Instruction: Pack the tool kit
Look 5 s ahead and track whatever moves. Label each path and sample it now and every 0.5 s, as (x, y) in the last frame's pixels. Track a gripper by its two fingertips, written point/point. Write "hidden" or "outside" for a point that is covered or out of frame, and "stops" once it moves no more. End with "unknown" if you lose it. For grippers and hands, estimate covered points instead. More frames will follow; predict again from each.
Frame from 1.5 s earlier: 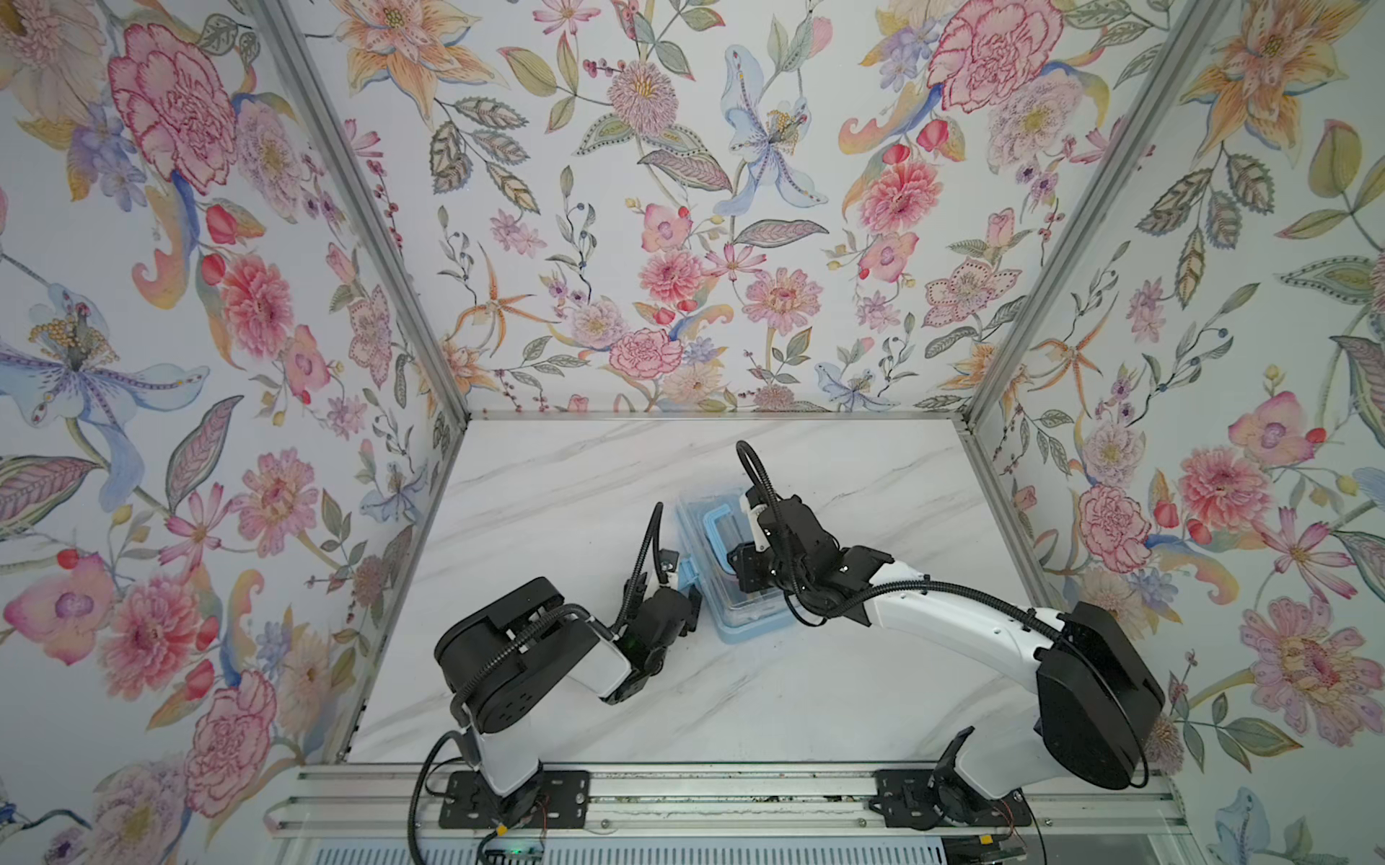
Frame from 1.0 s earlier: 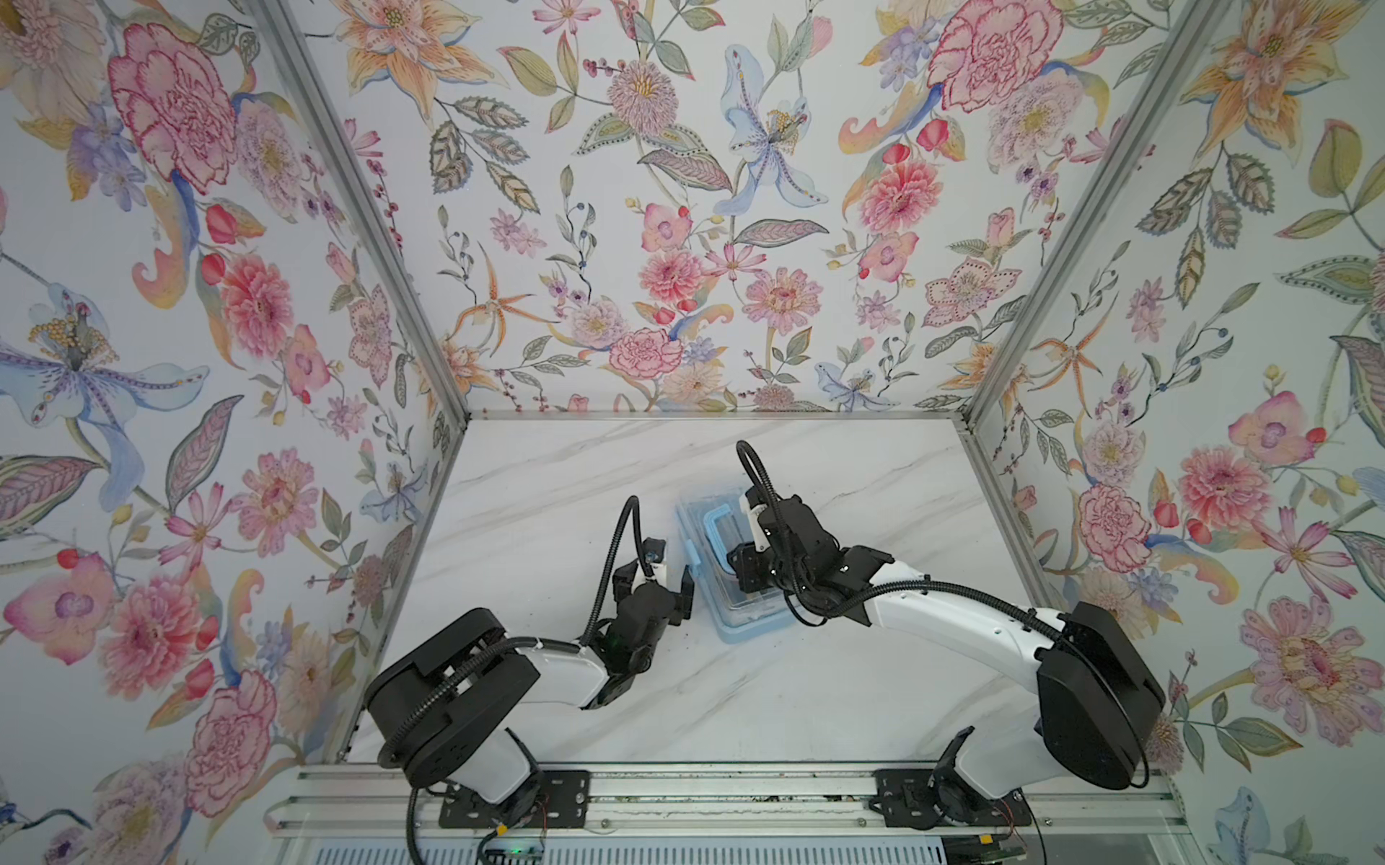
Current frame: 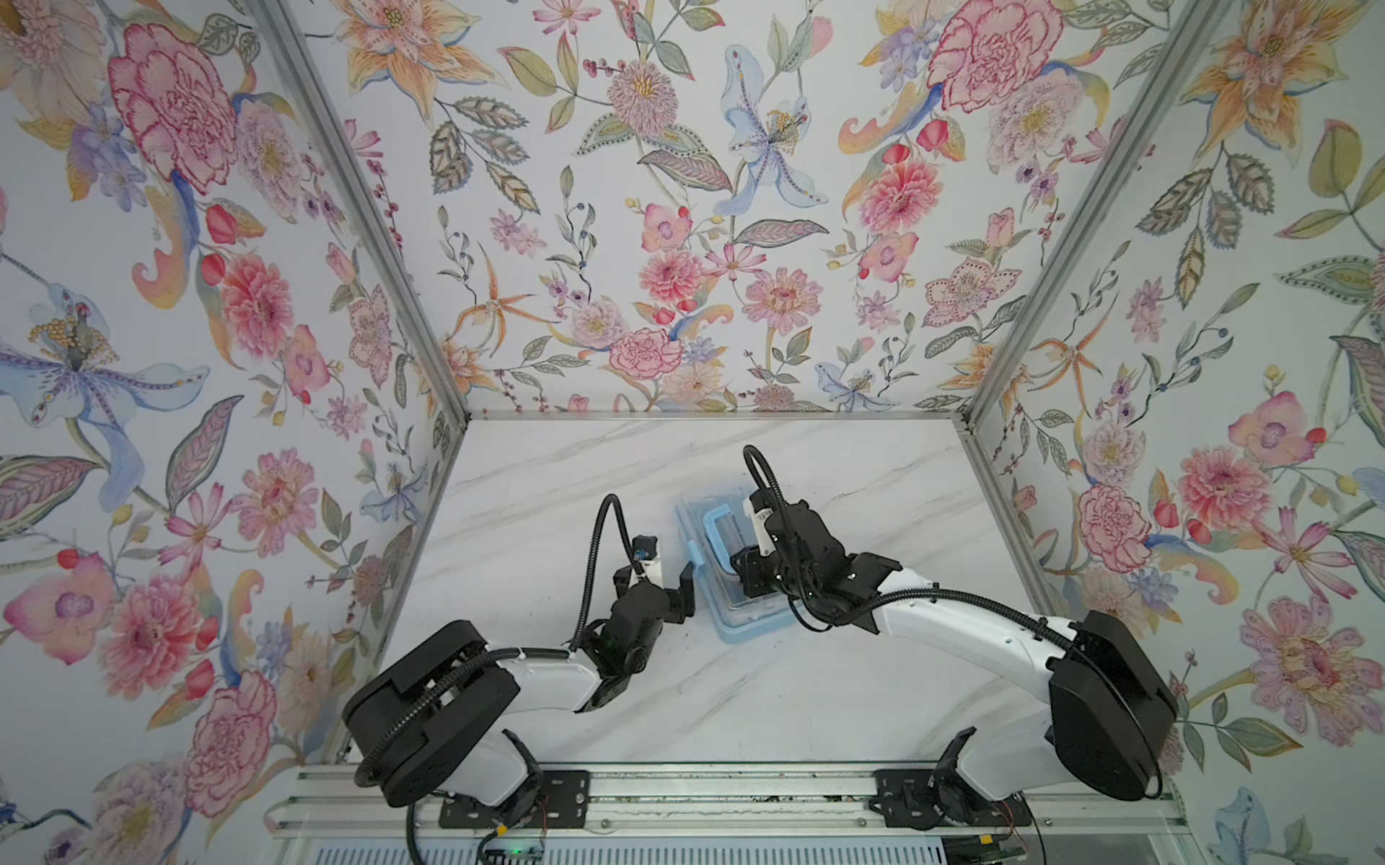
robot's left gripper: (647, 561)/(690, 565) (649, 563)/(690, 564) (677, 563)/(694, 563) (684, 564)/(689, 564) (663, 561)/(687, 558) (648, 558)/(695, 545) (638, 590)/(683, 574) (642, 584)/(685, 569) (648, 556)/(678, 547) (659, 555)/(678, 549) (665, 563)/(677, 560)
robot's right gripper: (731, 561)/(739, 559) (730, 562)/(738, 560) (731, 562)/(737, 561) (732, 562)/(736, 561) (732, 562)/(737, 561) (756, 550)/(765, 548) (822, 546)/(832, 547) (800, 582)/(809, 583) (793, 587)/(801, 588) stops

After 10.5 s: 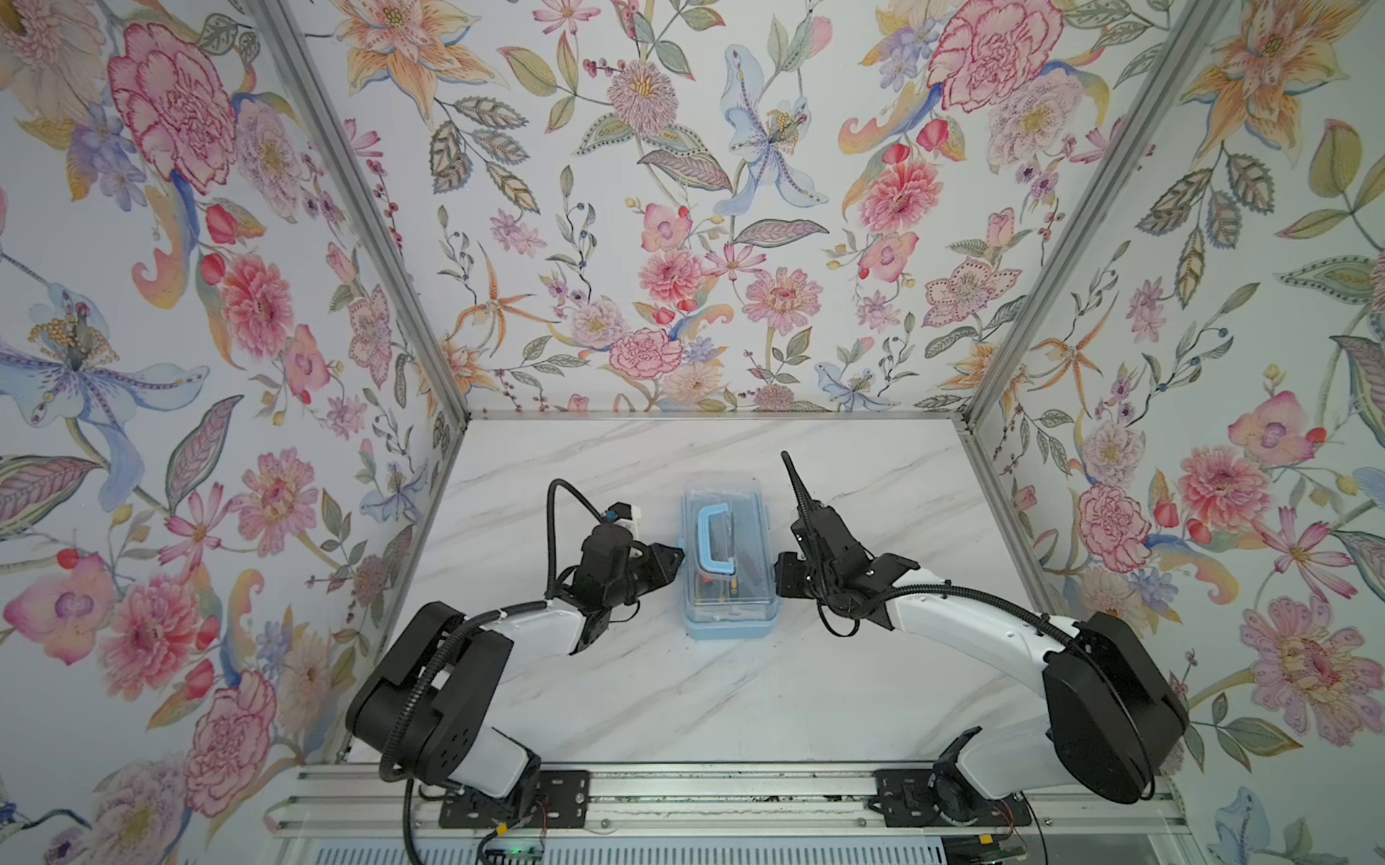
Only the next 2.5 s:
robot's left gripper: (678, 558)/(685, 555) (681, 550)/(686, 546) (671, 559)/(681, 550) (585, 498)/(636, 490) (495, 537)/(554, 527) (479, 572)/(535, 561)
robot's right gripper: (771, 573)/(785, 574) (765, 548)/(776, 550) (770, 541)/(782, 544) (799, 502)/(851, 505) (824, 521)/(882, 513) (874, 514)/(933, 516)

